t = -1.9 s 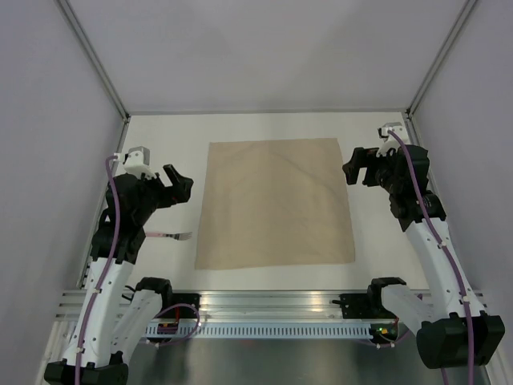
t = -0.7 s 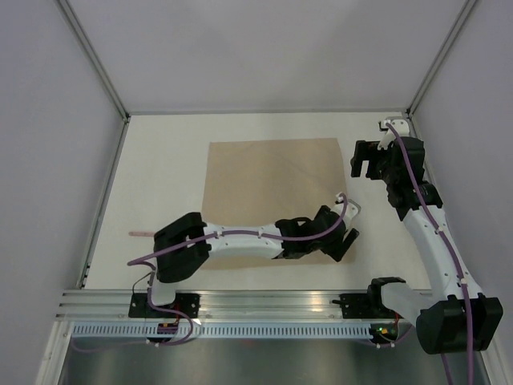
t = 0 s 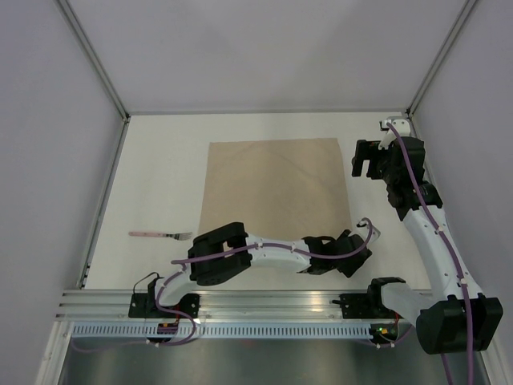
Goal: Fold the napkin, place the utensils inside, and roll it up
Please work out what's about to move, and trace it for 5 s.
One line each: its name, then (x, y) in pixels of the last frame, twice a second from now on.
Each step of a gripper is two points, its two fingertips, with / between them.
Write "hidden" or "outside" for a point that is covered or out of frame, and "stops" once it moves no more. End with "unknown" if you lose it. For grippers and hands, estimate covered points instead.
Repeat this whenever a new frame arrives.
beige cloth napkin: (276, 202) (277, 203) (279, 204) (280, 206) (269, 201) (261, 195) (255, 192) (253, 189) stops
robot's left gripper: (346, 255)/(357, 265) (351, 254)/(358, 262) (352, 257)/(352, 257) (352, 257)/(352, 257) (308, 198)/(308, 198) (267, 172)/(267, 172) (242, 153)/(242, 153) (234, 146)/(234, 146) (229, 141)/(229, 141) (225, 138)/(225, 138) (224, 140)/(224, 140)

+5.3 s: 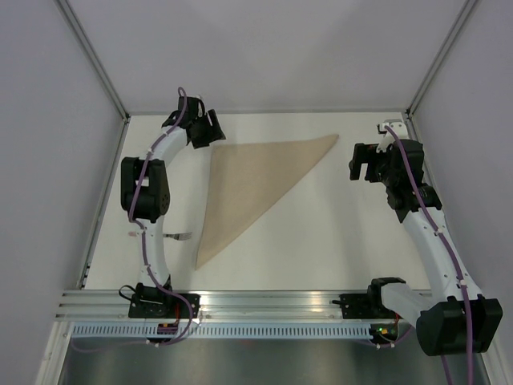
pink-handled fork: (160, 235) (160, 235) (160, 235) (160, 235) (159, 233) (158, 190) (208, 181) (270, 187) (272, 193) stops
robot's left gripper: (210, 144)/(224, 138) (168, 189)/(181, 176) (160, 231)/(167, 216) (160, 247)/(165, 232) (163, 236)/(164, 233) (155, 199)/(155, 199) (241, 157)/(241, 157) (267, 193)/(267, 193) (270, 196)/(270, 196) (272, 195)/(272, 195) (272, 197)/(275, 199)
robot's right gripper: (351, 163)/(379, 161) (340, 168)/(366, 164) (336, 170)/(362, 165) (335, 173)/(361, 168) (335, 174)/(360, 169) (334, 174)/(359, 170) (337, 173)/(363, 169) stops

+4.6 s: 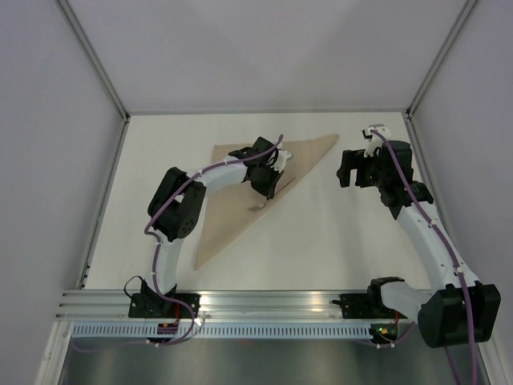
robot's left gripper: (272, 197)/(272, 197) (272, 197)/(276, 200) (268, 177)/(278, 184) (166, 134)/(184, 134) (145, 163)/(164, 161) (143, 167)/(162, 164) (143, 168)/(163, 166) (145, 170)/(165, 167) (146, 170)/(166, 168) stops
robot's right gripper: (338, 172)/(365, 168) (338, 172)/(364, 168) (333, 175)/(358, 169) (249, 229)/(261, 206) (216, 277)/(216, 253) (203, 273)/(203, 253) (201, 271)/(201, 255) (201, 264)/(201, 260) (199, 265)/(200, 252) (202, 258)/(202, 256) (201, 248)/(201, 248)

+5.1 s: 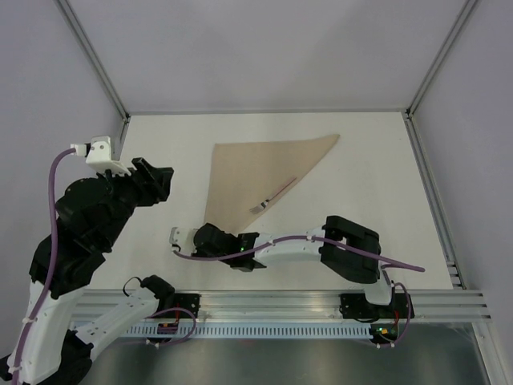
beige cloth napkin: (252, 184) (256, 178) (260, 174) stops
robot's left gripper: (152, 169)/(173, 167) (175, 158)/(195, 158) (194, 153)/(213, 153) (204, 153)/(223, 154) (211, 152)/(229, 154) (214, 152)/(232, 154) (216, 157)/(234, 158) (220, 159)/(237, 160) (221, 163)/(238, 165) (223, 169)/(240, 171) (225, 178)/(242, 180)
robot's right gripper: (203, 238)/(203, 238) (235, 196)/(235, 196) (266, 179)/(266, 179) (278, 170)/(278, 170) (284, 167)/(284, 167) (287, 166)/(287, 166) (284, 173)/(296, 163) (310, 147)/(323, 143) (324, 149)/(337, 150) (325, 141)/(335, 146) (328, 148)/(328, 148)

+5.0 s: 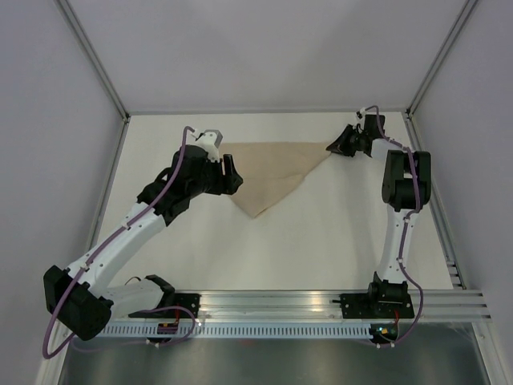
beige cloth napkin: (263, 172) (270, 173) (273, 173) (265, 176) (264, 177) (264, 177) (264, 177) (264, 177) (266, 178) (274, 180) (277, 184)
robot's left gripper: (225, 178)/(242, 180) (227, 179)/(243, 181) (228, 179)/(244, 180) (223, 176)/(239, 176) (221, 178)/(238, 178) (221, 178)/(238, 179) (236, 183)/(252, 183) (253, 192)/(264, 192) (252, 196)/(263, 197) (255, 192)/(265, 195) (255, 191)/(267, 194)
robot's right gripper: (328, 149)/(328, 149) (344, 155)/(344, 155) (324, 142)/(324, 142) (266, 175)/(266, 174) (260, 198)/(260, 198) (259, 204)/(265, 191) (291, 180)/(300, 171) (294, 189)/(302, 183) (296, 191)/(301, 186) (297, 208)/(301, 204) (296, 211)/(304, 205)

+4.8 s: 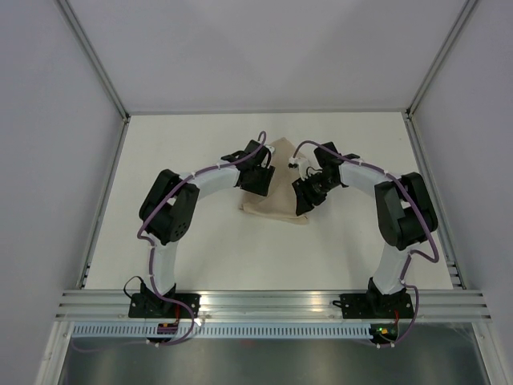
beige cloth napkin: (277, 184) (277, 184) (277, 184) (277, 184) (278, 181) (280, 179) (280, 179) (280, 181) (281, 183) (290, 194) (294, 200)
robot's left gripper: (256, 191)/(267, 194) (254, 181)/(268, 185) (217, 149)/(234, 150) (210, 164)/(228, 164) (211, 164)/(228, 163) (212, 165)/(229, 165) (213, 169)/(230, 169) (215, 174)/(232, 176) (241, 190)/(256, 201) (265, 209)/(275, 227) (278, 216)/(283, 236)
robot's right gripper: (297, 213)/(303, 208) (297, 202)/(307, 195) (281, 202)/(289, 187) (277, 223)/(282, 205) (270, 216)/(274, 199) (275, 215)/(278, 202) (274, 211)/(275, 205) (274, 208)/(274, 205) (276, 212)/(276, 210) (285, 226)/(285, 224) (289, 230)/(289, 229)

